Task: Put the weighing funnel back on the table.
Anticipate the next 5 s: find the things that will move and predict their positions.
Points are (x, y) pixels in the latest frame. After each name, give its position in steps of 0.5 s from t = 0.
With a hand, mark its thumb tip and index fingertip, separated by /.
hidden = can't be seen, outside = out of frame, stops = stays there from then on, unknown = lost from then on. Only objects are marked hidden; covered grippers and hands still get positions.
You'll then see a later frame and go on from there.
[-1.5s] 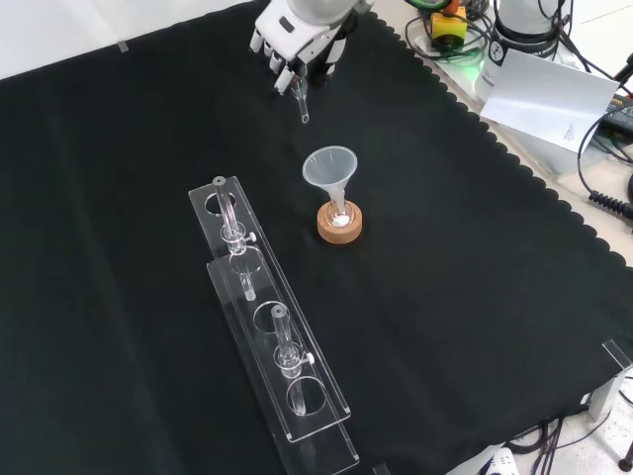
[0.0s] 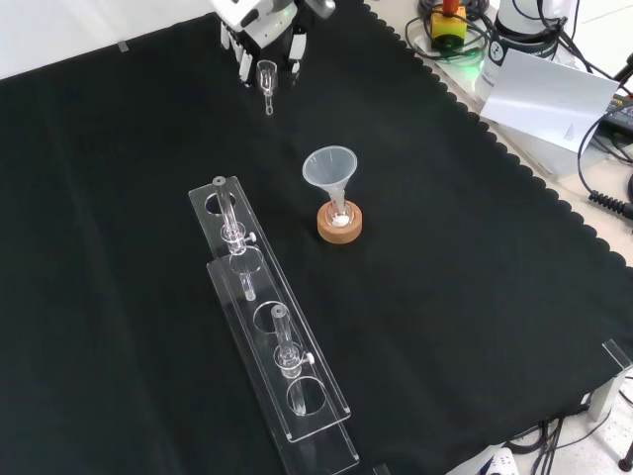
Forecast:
glass weighing funnel: (268, 85) (269, 108) (270, 132) (269, 137) (269, 147) (268, 152) (266, 155) (264, 158) (261, 161) (254, 163) (253, 163)
white five-fingered robot hand: (293, 82)/(251, 86) (293, 104)/(252, 110) (294, 127)/(253, 135) (293, 132)/(252, 140) (292, 144)/(253, 151) (290, 148)/(252, 156) (287, 151)/(250, 159) (285, 155)/(248, 162) (282, 157)/(244, 165) (275, 155)/(233, 166) (274, 149)/(226, 161)

